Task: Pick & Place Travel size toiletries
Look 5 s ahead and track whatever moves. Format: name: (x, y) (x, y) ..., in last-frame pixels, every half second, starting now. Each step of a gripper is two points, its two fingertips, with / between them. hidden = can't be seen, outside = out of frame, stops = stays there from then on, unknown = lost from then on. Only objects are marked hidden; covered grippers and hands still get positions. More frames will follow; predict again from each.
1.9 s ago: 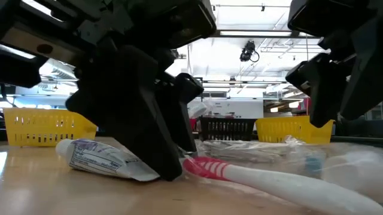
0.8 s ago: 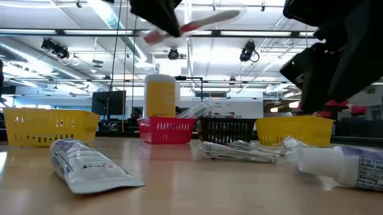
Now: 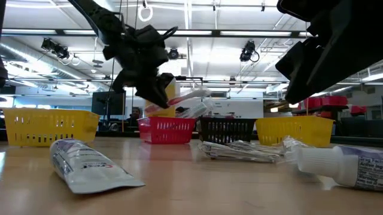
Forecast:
red and white wrapped toothbrush: (178, 100) (177, 105) (174, 118) stops
clear packet of cotton swabs: (239, 153) (239, 153) (239, 153) (239, 153) (239, 153) (239, 153) (239, 153) (239, 153) (239, 152) (234, 150) (223, 98)
robot's left gripper: (168, 106)/(168, 106) (168, 109)/(166, 110) (165, 112)/(160, 114) (178, 92)/(173, 94) (171, 62)/(169, 59) (150, 48)/(147, 42) (146, 69)/(142, 63) (156, 70)/(154, 65) (157, 70)/(155, 65) stops
robot's right gripper: (311, 89)/(289, 101) (309, 89)/(288, 100) (309, 89)/(288, 100) (286, 91)/(272, 98) (263, 95)/(252, 101) (249, 94)/(243, 99) (249, 95)/(243, 102) (235, 142)/(230, 143) (226, 157)/(221, 154) (220, 155)/(218, 155) (213, 86)/(213, 87)

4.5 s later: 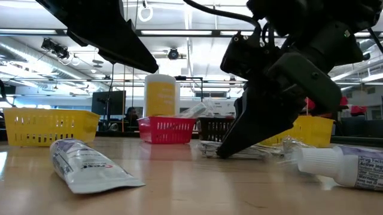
clear packet of cotton swabs: (234, 150) (223, 98) (225, 114) (226, 134) stops
white and purple toothpaste tube: (354, 167) (354, 167) (354, 167) (354, 167) (354, 167) (354, 167) (354, 167) (355, 167) (358, 160) (340, 126) (301, 89)
robot's right gripper: (220, 155)/(218, 155) (213, 86)/(213, 87) (219, 116)/(220, 116) (218, 126)/(220, 126) (219, 96)/(220, 101) (269, 73)/(256, 87) outside/(341, 69) outside/(353, 174) outside/(358, 190) (357, 115)/(335, 125) (285, 76)/(281, 79)

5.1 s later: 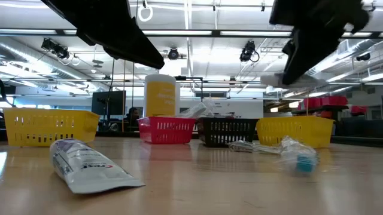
white and purple toothpaste tube: (293, 81) (293, 115) hidden hidden hidden hidden hidden hidden hidden hidden hidden
blue and white wrapped toothbrush: (300, 156) (300, 156) (300, 156) (300, 156) (300, 156) (300, 156) (303, 156) (311, 146) (288, 85) (252, 2) (236, 4)
robot's left gripper: (163, 66)/(162, 63) (165, 63)/(165, 59) (165, 62)/(165, 59) (172, 52)/(171, 48) (170, 52)/(168, 47) (174, 50)/(174, 45) (169, 14)/(168, 7) (168, 13)/(168, 5) (169, 12)/(169, 4) outside outside
robot's right gripper: (283, 84)/(281, 85) (281, 119)/(280, 118) (284, 125)/(281, 123) (245, 75)/(243, 86) (267, 59)/(259, 73) (261, 119)/(251, 126) (317, 137)/(286, 138) (321, 175)/(290, 166) (275, 74)/(273, 75) outside outside

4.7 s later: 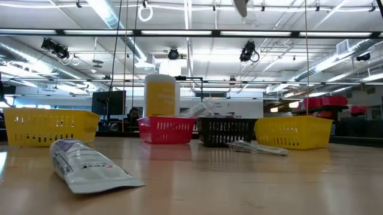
blue and white wrapped toothbrush: (241, 4) (234, 5) (227, 7) (218, 13) (193, 29) (178, 50) (176, 72) (174, 94) (178, 110) (183, 117) (183, 117)
robot's left gripper: outside outside outside outside (203, 19)/(203, 19) (174, 71)/(174, 72) (173, 104)/(173, 105) (174, 110)/(173, 112) (172, 104)/(168, 112) (176, 71)/(175, 74) (169, 53)/(166, 47)
robot's right gripper: outside outside outside outside outside/(213, 2) (230, 21)/(230, 32) (232, 25)/(232, 35) (234, 28)/(234, 37) (235, 27)/(234, 37) (237, 29)/(236, 39) (245, 53)/(240, 66)

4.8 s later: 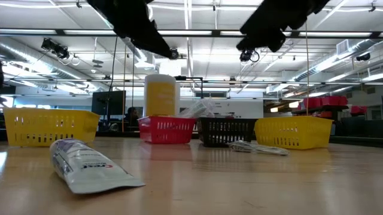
clear packet of cotton swabs: (257, 148) (256, 148) (255, 148) (249, 132) (240, 106) (224, 105) (224, 126) (225, 134) stops
white Crest toothpaste tube: (90, 167) (90, 167) (90, 167) (90, 167) (90, 167) (90, 167) (90, 167) (90, 167) (90, 167) (94, 166) (131, 149)
robot's left gripper: (170, 56)/(167, 52) (171, 54)/(169, 47) (176, 69)/(176, 64) (176, 69)/(176, 63) (176, 68)/(176, 64) (177, 67)/(177, 62) (177, 67)/(177, 62) (164, 62)/(155, 50) (107, 110)/(73, 104) (92, 174)/(45, 184) (124, 159)/(112, 163)
robot's right gripper: (242, 32)/(238, 47) (249, 88)/(244, 95) (256, 153)/(255, 147) (256, 155)/(256, 152) (248, 122)/(248, 122) (223, 100)/(223, 100) (223, 121)/(223, 121) (215, 103)/(216, 104) (216, 65)/(213, 76) (225, 56)/(220, 71) (228, 61)/(223, 78)

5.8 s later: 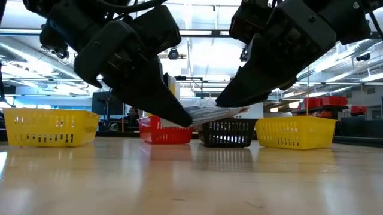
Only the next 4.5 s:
white Crest toothpaste tube: (203, 115) (208, 104) (211, 98) (213, 100) (240, 98) (300, 85) (300, 106) hidden hidden hidden
robot's left gripper: (191, 124)/(191, 124) (200, 116)/(200, 116) (207, 107)/(207, 106) (206, 108)/(207, 106) (206, 108)/(207, 106) (206, 107)/(207, 106) (208, 108)/(210, 107) (206, 104)/(207, 102) (146, 21)/(145, 14) (100, 19)/(92, 10)
robot's right gripper: (218, 103)/(216, 110) (217, 101)/(215, 111) (215, 103)/(214, 110) (216, 106)/(215, 110) (248, 130)/(244, 133) (301, 93)/(298, 92) (302, 115)/(296, 114) (293, 110)/(286, 109) (276, 26)/(272, 30) (294, 13)/(294, 13)

